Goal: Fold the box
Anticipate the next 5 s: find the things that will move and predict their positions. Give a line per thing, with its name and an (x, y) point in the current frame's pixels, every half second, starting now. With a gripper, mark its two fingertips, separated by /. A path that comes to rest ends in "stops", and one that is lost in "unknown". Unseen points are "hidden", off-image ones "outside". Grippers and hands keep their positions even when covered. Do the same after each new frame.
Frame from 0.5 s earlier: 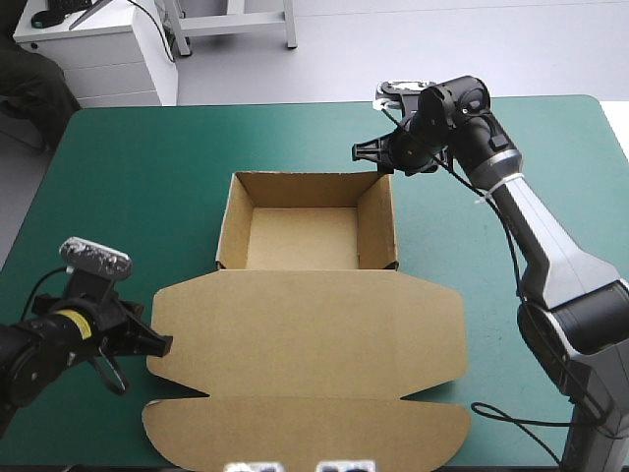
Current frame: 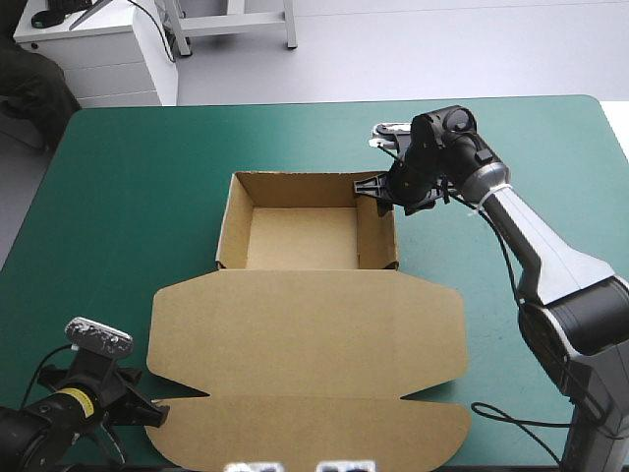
brown cardboard box with lid: (308, 326) (347, 309) (386, 292) (463, 271) (525, 265) (533, 274) stops
right gripper: (355, 189)/(380, 213) (389, 182)/(406, 198) (423, 176)/(431, 183) (519, 167)/(523, 171) (599, 172)/(603, 176) (605, 187)/(609, 191) (611, 180)/(616, 184) (616, 145)/(620, 149) (575, 192)/(575, 200) (530, 313)/(530, 325) (505, 401)/(506, 413)

